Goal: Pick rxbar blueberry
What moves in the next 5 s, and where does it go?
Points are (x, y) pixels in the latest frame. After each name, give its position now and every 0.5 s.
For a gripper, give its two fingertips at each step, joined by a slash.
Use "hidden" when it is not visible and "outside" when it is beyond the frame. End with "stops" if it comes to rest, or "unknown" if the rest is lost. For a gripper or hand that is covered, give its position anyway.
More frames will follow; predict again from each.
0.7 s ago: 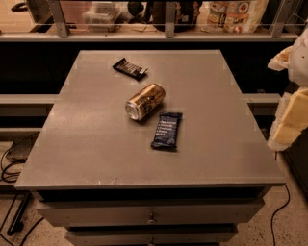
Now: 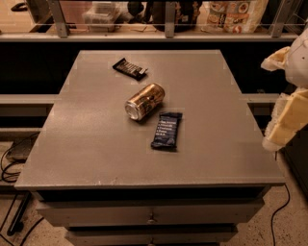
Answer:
robot gripper: (262, 65)/(267, 146) (244, 69)/(245, 144) (232, 71)/(228, 141) (223, 73)/(215, 137) (216, 75)/(205, 136) (200, 81)/(191, 139) (185, 88)/(177, 142) (176, 96)/(168, 149) (169, 105)/(162, 150) (166, 111)/(159, 147) (165, 112)/(159, 142)

